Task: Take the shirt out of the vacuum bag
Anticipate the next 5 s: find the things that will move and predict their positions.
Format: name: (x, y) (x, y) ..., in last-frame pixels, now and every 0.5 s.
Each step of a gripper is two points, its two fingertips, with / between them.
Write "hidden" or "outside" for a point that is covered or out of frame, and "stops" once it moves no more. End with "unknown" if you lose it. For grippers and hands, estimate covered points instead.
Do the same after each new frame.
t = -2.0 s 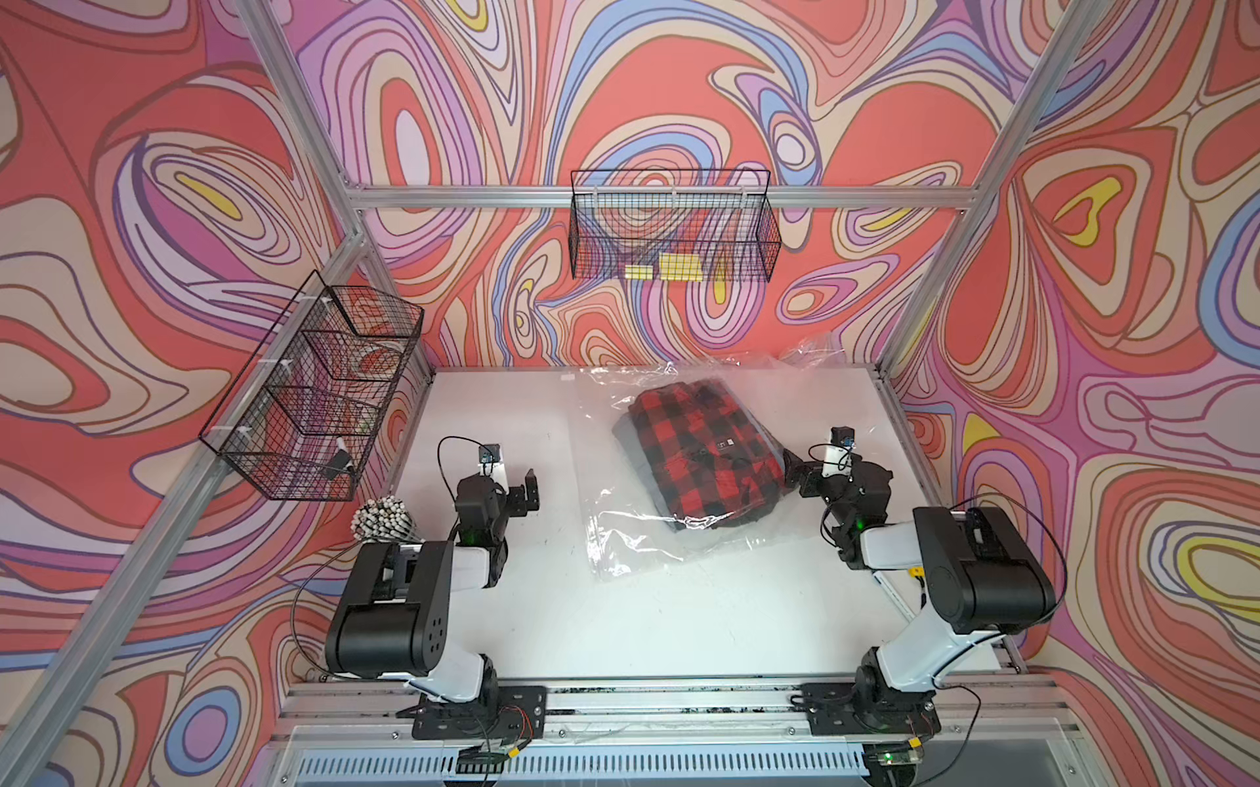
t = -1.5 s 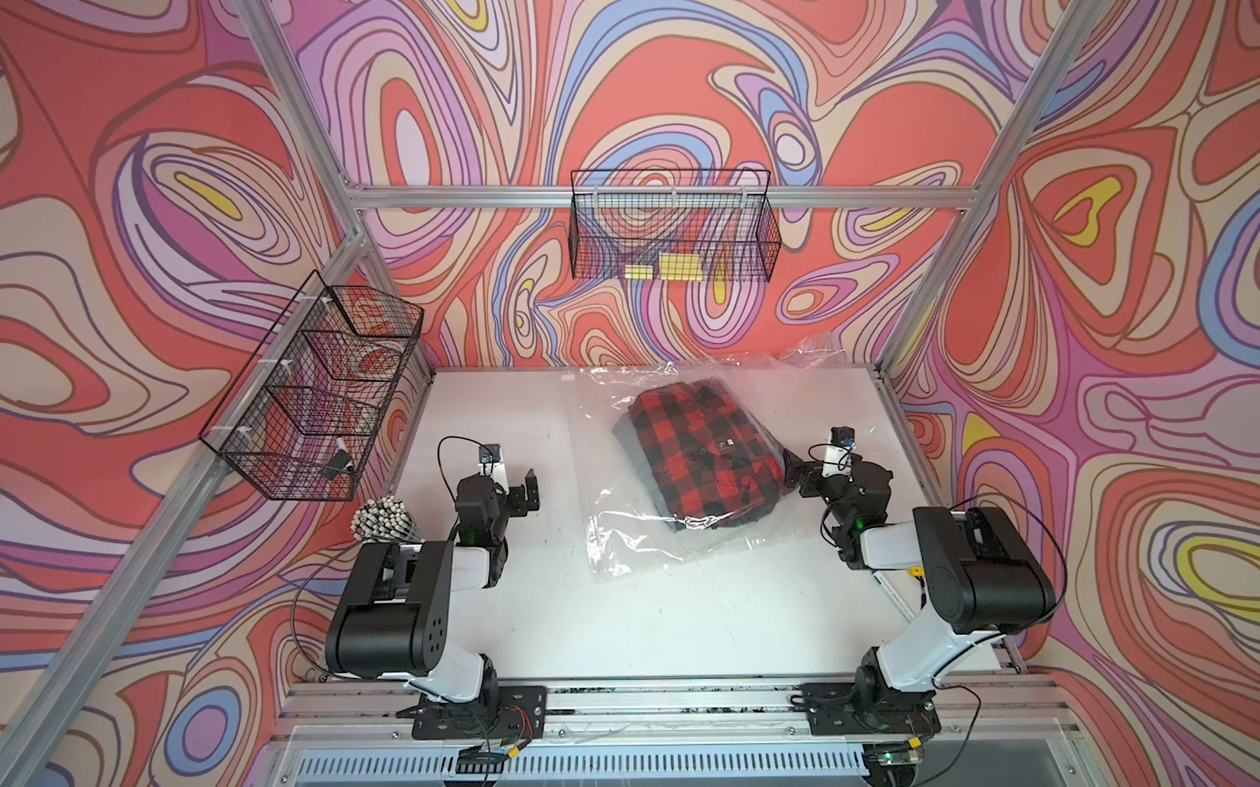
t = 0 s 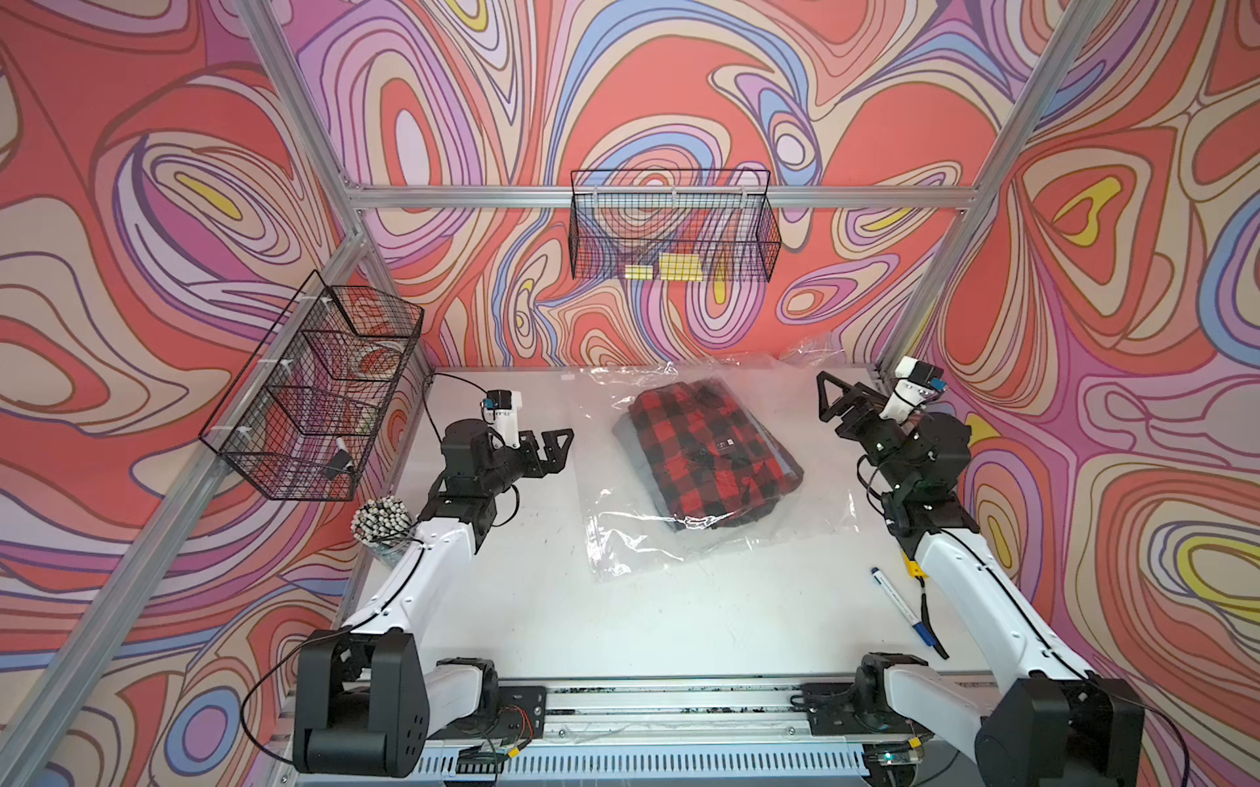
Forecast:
robot's left gripper: (534, 434)/(572, 433) (564, 464)/(595, 464) (570, 467)/(597, 466) (591, 445)/(613, 445) (584, 455)/(610, 458) (583, 453)/(606, 453) (582, 450)/(602, 446) (554, 440)/(590, 427) (491, 481)/(518, 446) (470, 512)/(499, 472) (464, 513)/(493, 473)
robot's right gripper: (821, 374)/(855, 386) (806, 377)/(835, 398) (805, 381)/(835, 400) (798, 398)/(828, 416) (791, 408)/(820, 426) (747, 426)/(783, 439) (729, 426)/(767, 437) (675, 413)/(719, 418) (580, 451)/(626, 437) (586, 470)/(629, 451) (559, 485)/(602, 463)

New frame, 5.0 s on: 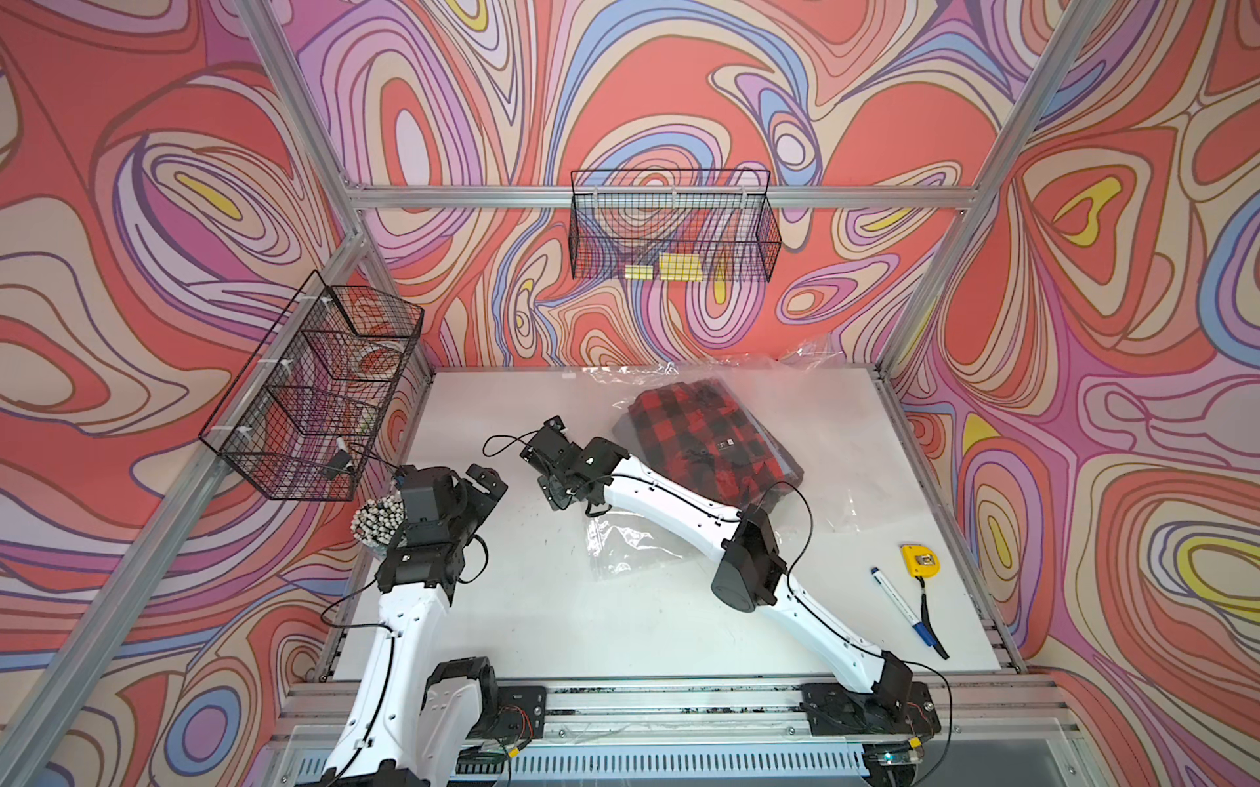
robot's left gripper: (464, 513)/(493, 473) (464, 515)/(494, 474) (464, 515)/(494, 474) (465, 515)/(495, 475) (467, 516)/(498, 476) (504, 516)/(533, 479) (565, 505)/(590, 474) (605, 495)/(626, 470) (621, 471)/(643, 450) (629, 467)/(645, 448) (648, 457)/(663, 440)
robot's right gripper: (562, 484)/(604, 462) (582, 475)/(624, 456) (581, 482)/(622, 463) (606, 485)/(638, 472) (628, 474)/(630, 473) (648, 476)/(650, 476) (664, 487)/(667, 486) (666, 492)/(668, 491) (667, 497)/(669, 496) (669, 488)/(672, 488) (704, 489)/(707, 489)

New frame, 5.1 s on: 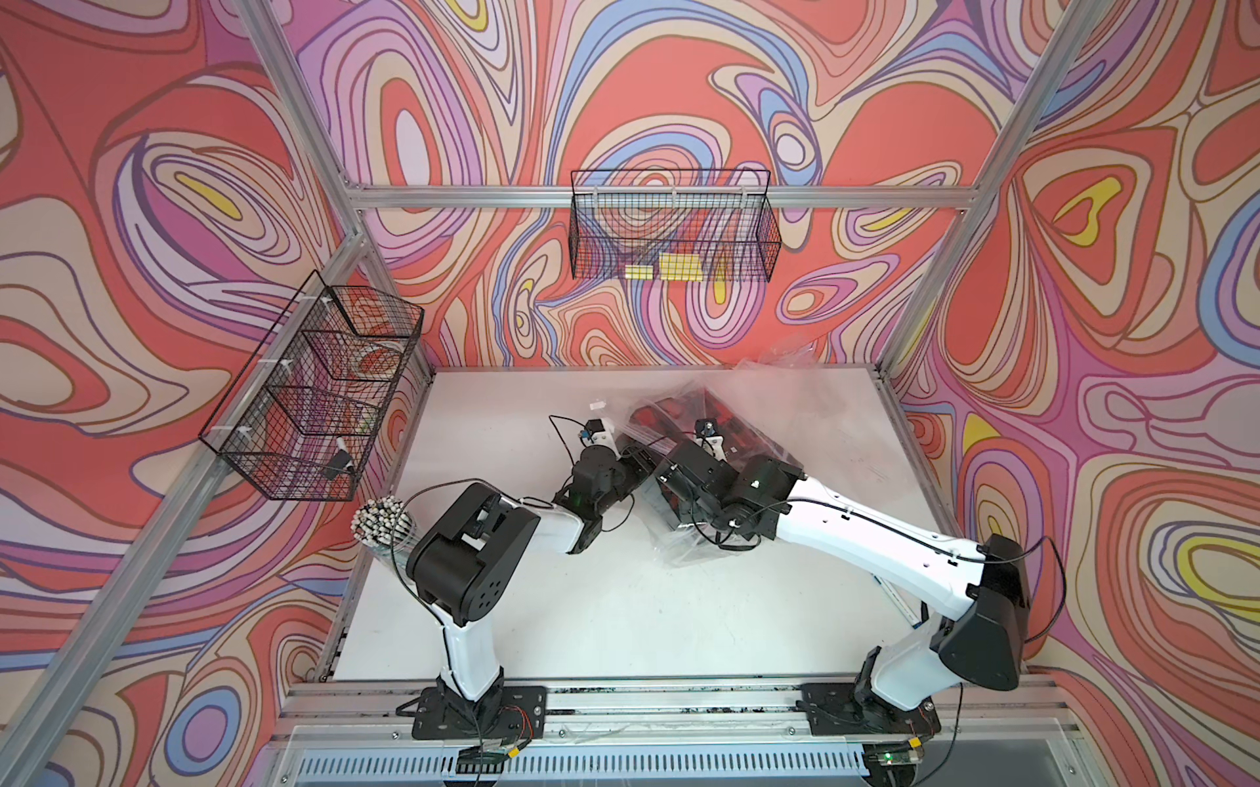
robot's left gripper: (653, 454)/(668, 438) (641, 470)/(664, 454) (642, 469)/(665, 453) (650, 459)/(669, 444) (654, 454)/(669, 443) (653, 455)/(670, 441) (661, 446)/(676, 433) (669, 450)/(685, 438) (672, 453)/(687, 447) (684, 448)/(687, 447) (694, 445)/(695, 444)
robot's right gripper: (704, 489)/(706, 489) (700, 489)/(702, 488) (700, 489)/(703, 488) (701, 491)/(703, 490) (701, 493)/(703, 493) (701, 493)/(703, 493) (745, 478)/(747, 478) (740, 489)/(742, 489) (739, 489)/(742, 488) (736, 487)/(738, 487) (748, 478)/(750, 478)

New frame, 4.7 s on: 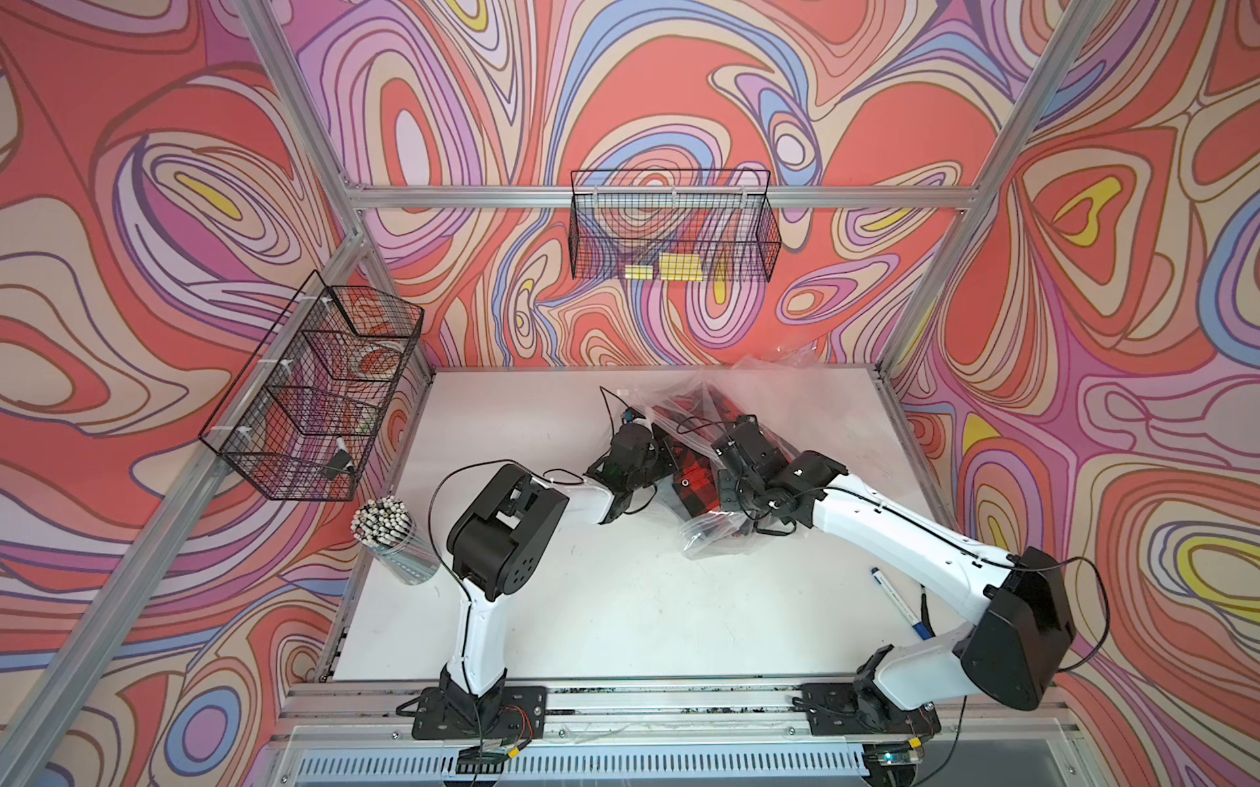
red and black plaid shirt: (713, 456) (717, 460) (710, 465) (702, 467) (690, 464) (682, 464) (663, 474) (620, 492) (577, 510) (563, 542) (550, 554)
robot's left gripper: (687, 448)/(688, 448) (700, 440)/(701, 439) (693, 447)/(694, 447) (671, 449)/(673, 449) (654, 443)/(656, 443) (644, 448)/(646, 448) (633, 454)/(635, 454) (586, 479)/(588, 478) (540, 505)/(542, 504) (524, 548)/(526, 547) (517, 568)/(525, 564)
robot's right gripper: (737, 485)/(739, 485) (746, 480)/(748, 480) (747, 474)/(749, 474) (744, 471)/(746, 471) (740, 446)/(742, 446) (731, 444)/(733, 444) (724, 461)/(725, 461) (722, 461)/(724, 461) (716, 464)/(718, 464) (716, 470)/(717, 470) (732, 465)/(733, 465)

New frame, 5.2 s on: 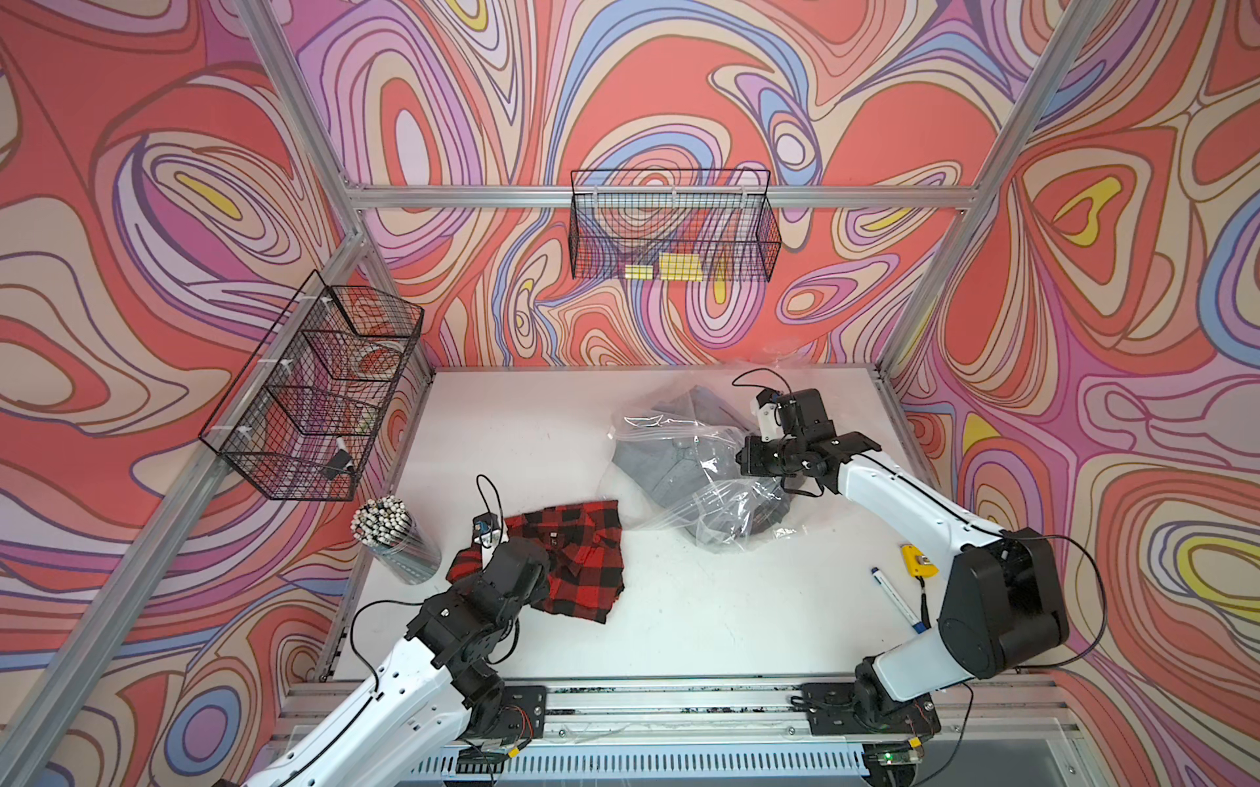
robot's left gripper: (510, 569)/(538, 559) (533, 530)/(583, 517) (522, 525)/(575, 513) (500, 543)/(553, 527) (559, 510)/(608, 498) (625, 484)/(658, 458) (644, 473)/(671, 445) (647, 489)/(674, 462) (654, 491)/(681, 465) (667, 481)/(682, 467) (675, 472)/(692, 455)
robot's right gripper: (738, 458)/(740, 458) (760, 447)/(762, 447) stops

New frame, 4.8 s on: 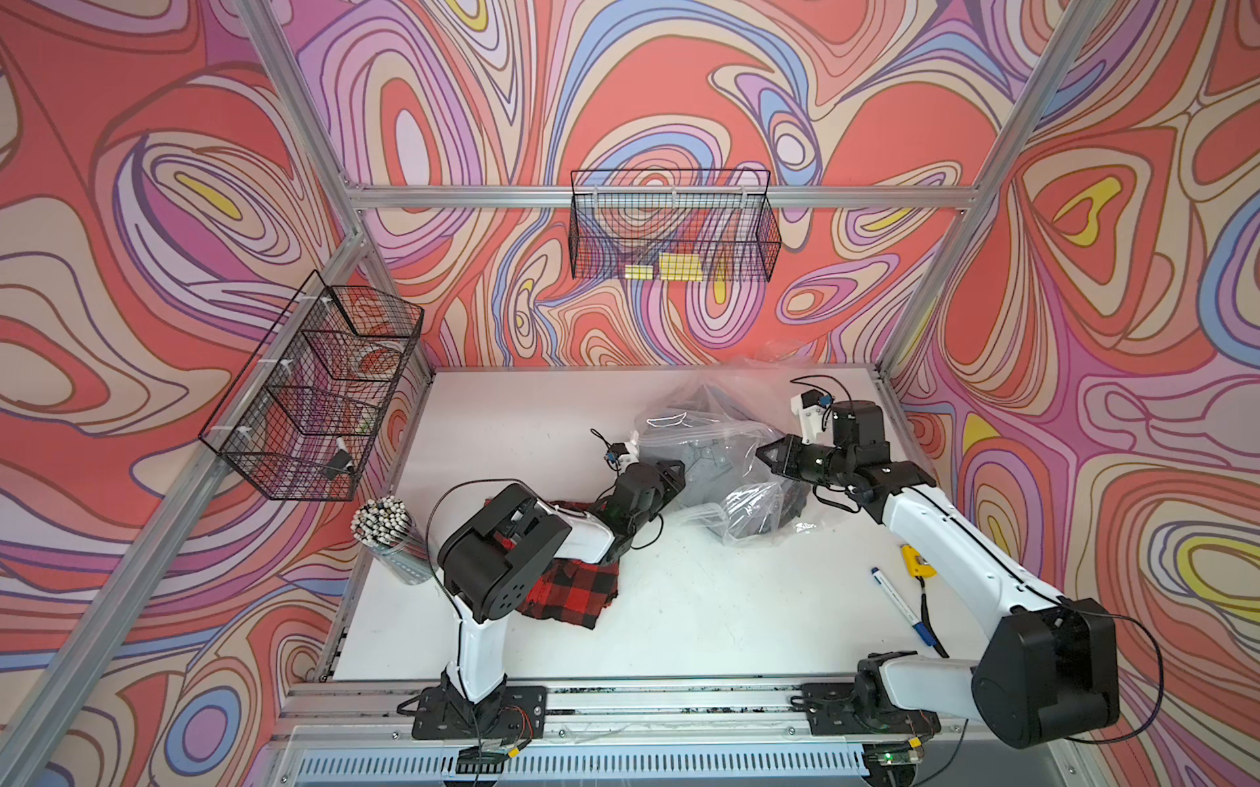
grey shirt: (705, 474) (706, 474) (704, 475) (701, 476) (691, 479) (642, 488) (556, 517) (539, 539) (533, 548) stops
robot's left gripper: (671, 477)/(684, 464) (682, 465)/(687, 460) (681, 463)/(682, 462) (669, 456)/(671, 455) (654, 450)/(656, 449) (608, 455)/(610, 455) (529, 496)/(531, 495) (489, 542)/(510, 530) (500, 545)/(536, 526) (502, 551)/(540, 523) (506, 545)/(544, 515)

